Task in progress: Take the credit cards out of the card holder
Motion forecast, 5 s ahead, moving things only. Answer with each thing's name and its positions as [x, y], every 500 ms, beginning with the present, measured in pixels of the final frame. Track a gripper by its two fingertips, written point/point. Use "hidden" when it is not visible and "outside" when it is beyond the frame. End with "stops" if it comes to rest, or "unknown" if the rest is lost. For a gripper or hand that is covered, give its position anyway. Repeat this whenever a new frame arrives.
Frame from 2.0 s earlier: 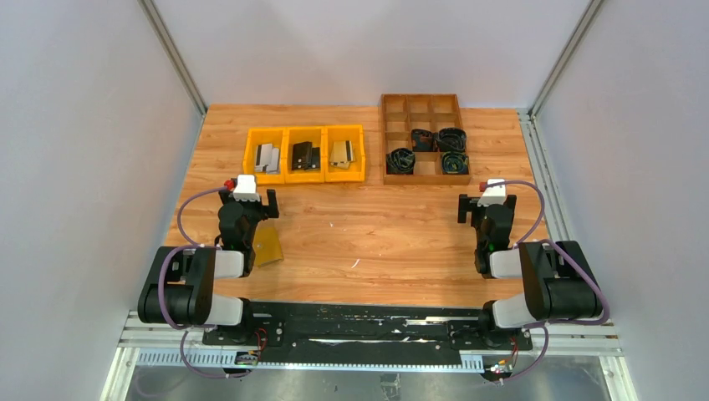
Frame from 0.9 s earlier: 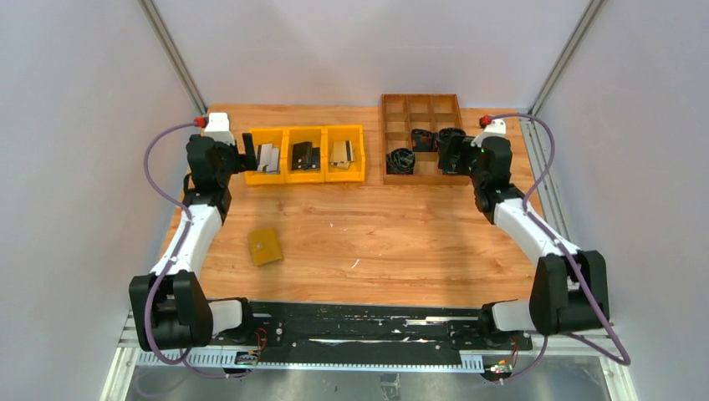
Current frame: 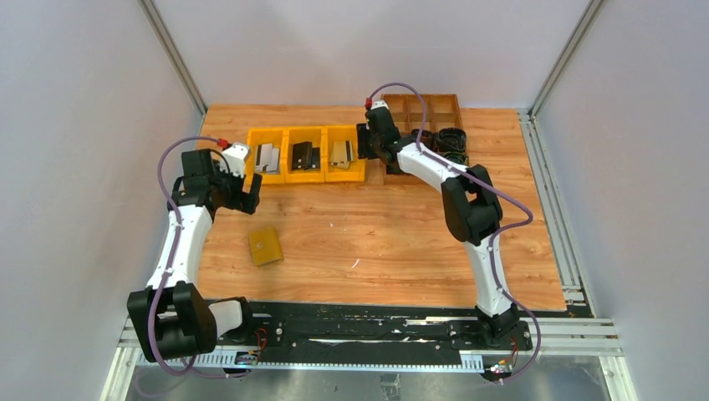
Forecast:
yellow three-compartment bin: [305, 154] [307, 162] [312, 182] stops
mustard yellow card holder: [265, 246] [265, 246] [265, 246] [265, 246] [265, 246] hidden hidden hidden hidden hidden [282, 234]
robot's left gripper: [230, 189]/[259, 199] [226, 205]/[251, 224] [231, 215]/[252, 238] [219, 200]/[242, 220] [191, 194]/[221, 206] [192, 195]/[221, 206] [191, 187]/[222, 199] [199, 194]/[229, 208] [203, 193]/[231, 208] [206, 192]/[233, 207] [234, 194]/[257, 207]
robot's right gripper: [359, 150]/[371, 149] [363, 160]/[365, 160] [373, 185]/[375, 185] [334, 191]/[360, 187] [255, 249]/[279, 230] [247, 252]/[271, 233] [270, 261]/[293, 241] [278, 264]/[298, 240] [271, 259]/[288, 235] [279, 259]/[292, 240] [283, 248]/[296, 230]

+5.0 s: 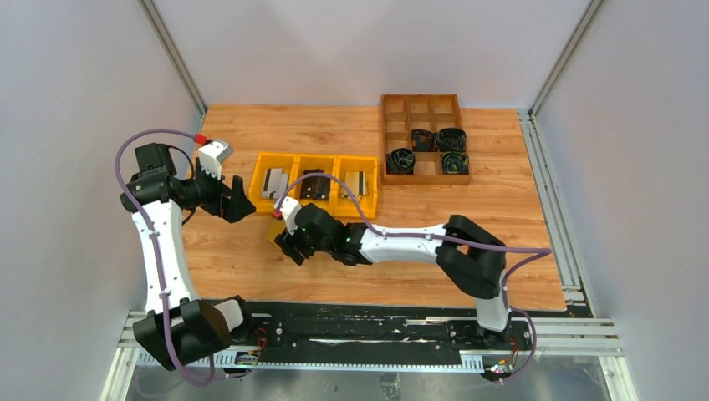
mustard yellow card holder: [282, 236] [280, 212] [278, 204] [277, 202] [272, 199] [269, 198] [270, 198] [271, 198] [271, 196] [277, 191] [283, 199]
robot's left gripper: [232, 193]/[255, 207] [252, 194]/[270, 200] [260, 193]/[270, 196] [264, 194]/[268, 195] [259, 189]/[259, 189] [258, 190]/[259, 190] [261, 190]/[261, 190] [260, 189]/[261, 189] [260, 189]/[261, 189] [262, 181]/[262, 181] [269, 192]/[270, 192]
robot's right gripper: [284, 251]/[297, 233] [278, 226]/[291, 208] [278, 219]/[292, 200] [275, 219]/[289, 200] [274, 212]/[293, 190] [263, 212]/[276, 206] [265, 206]/[276, 204] [265, 203]/[271, 204] [257, 209]/[259, 208] [285, 182]/[298, 174] [284, 205]/[291, 196]

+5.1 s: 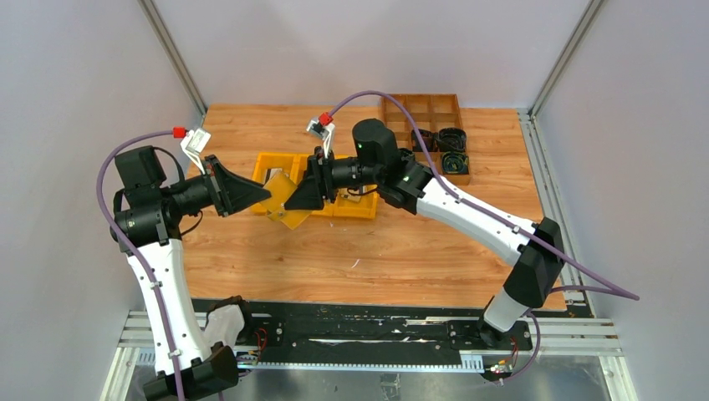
mustard yellow card holder: [284, 200] [285, 196] [285, 190] [288, 188] [288, 190] [285, 192] [284, 195] [283, 208] [286, 216] stops
robot's left gripper: [270, 192]/[270, 192] [268, 195]/[279, 204] [272, 201]/[277, 206] [272, 199]/[273, 200] [276, 203]/[279, 208] [279, 205]/[280, 208] [271, 198]/[271, 198] [261, 194]/[261, 194] stops
robot's right gripper: [284, 206]/[290, 198] [285, 201]/[286, 199] [289, 194]/[290, 192] [294, 194]/[295, 192] [291, 194]/[291, 193] [289, 196]/[289, 195] [291, 193]/[296, 185] [303, 199]/[311, 182] [312, 218]/[316, 189] [309, 240]/[310, 213] [310, 238]/[311, 225]

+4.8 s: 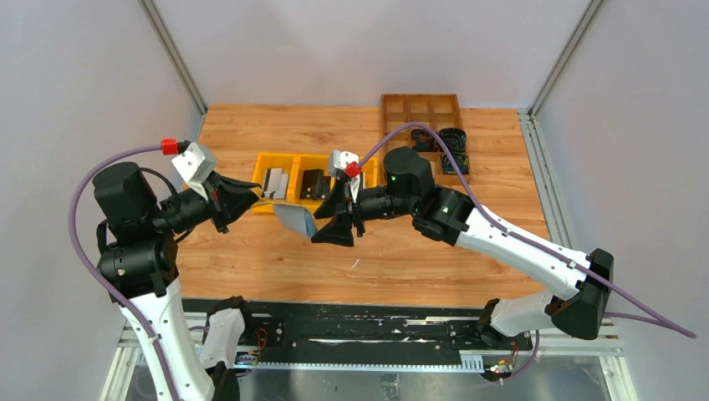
mustard yellow card holder: [288, 216] [286, 210] [285, 207] [283, 210] [285, 206] [285, 194] [279, 198] [274, 207] [279, 199] [285, 195] [289, 197]
robot's left gripper: [264, 191]/[264, 192] [267, 192]/[267, 192] [270, 195]/[270, 195] [273, 199]/[273, 199] [246, 171]/[273, 203] [250, 180]/[276, 215] [249, 189]/[275, 224] [258, 202]/[263, 208] [272, 201]/[273, 203] [277, 207]/[278, 208] [277, 207]/[277, 208]
robot's right gripper: [310, 240]/[311, 219] [306, 225]/[306, 221] [299, 207]/[301, 199] [292, 204]/[293, 202] [293, 193]/[294, 191] [304, 187]/[306, 186] [278, 199]/[279, 198] [273, 207]/[279, 202] [298, 223]/[303, 212] [314, 209]/[315, 200] [318, 217]/[319, 207]

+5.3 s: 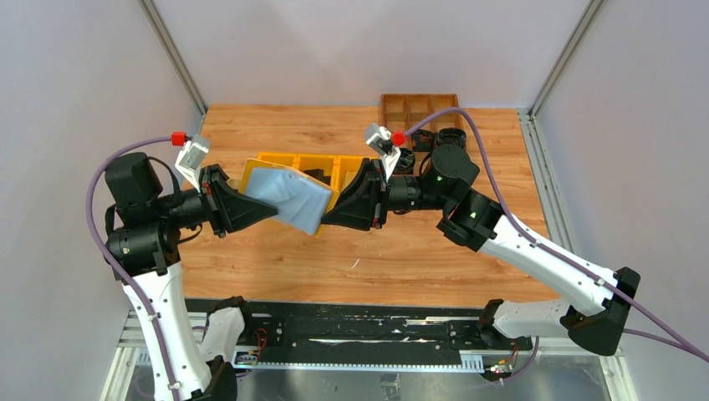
mustard yellow card holder: [288, 196] [287, 195] [286, 194] [279, 193] [273, 192] [268, 193] [276, 215] [273, 208] [269, 211] [272, 216] [279, 218]
robot's left gripper: [277, 208]/[277, 209] [277, 208]/[277, 209] [276, 207]/[277, 208] [275, 205]/[276, 206] [268, 191]/[281, 217] [249, 186]/[277, 212] [255, 188]/[274, 208] [266, 196]/[267, 198] [260, 202]/[261, 203] [263, 205]/[264, 206] [254, 198]/[274, 217]
robot's right gripper: [320, 218]/[320, 212] [319, 209]/[319, 205] [315, 207]/[315, 206] [309, 203]/[309, 201] [305, 194]/[305, 194] [298, 204]/[298, 204] [303, 220]/[303, 220] [304, 227]/[318, 199] [278, 209]/[287, 181] [279, 227]/[286, 201] [282, 217]/[282, 216]

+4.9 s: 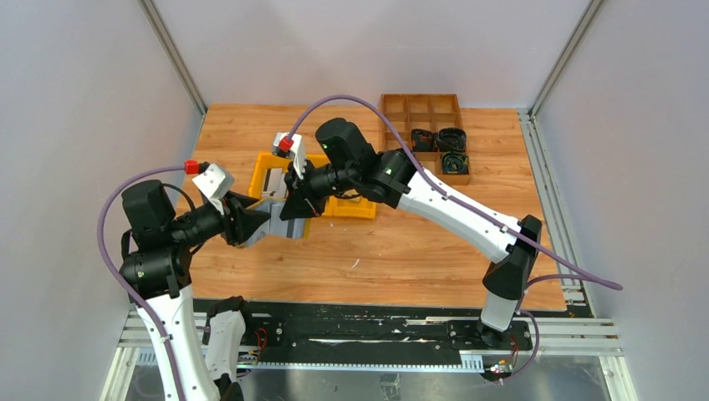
mustard yellow card holder: [276, 220] [286, 213] [290, 213] [293, 213] [296, 218] [296, 216] [286, 203] [285, 188] stops
robot's left gripper: [261, 203]/[271, 213] [250, 201]/[274, 221] [259, 204]/[280, 224] [273, 203]/[282, 215] [277, 204]/[280, 213] [279, 210]/[279, 211] [273, 201]/[274, 202] [268, 185]/[268, 186] stops
robot's right gripper: [281, 215]/[281, 214] [298, 215]/[298, 214] [300, 210]/[300, 209] [303, 214]/[303, 213] [308, 219]/[308, 219] [309, 221]/[309, 220] [318, 182]/[325, 171] [294, 200]/[300, 193] [288, 198]/[290, 194] [284, 192]/[283, 191] [285, 192]/[285, 192]

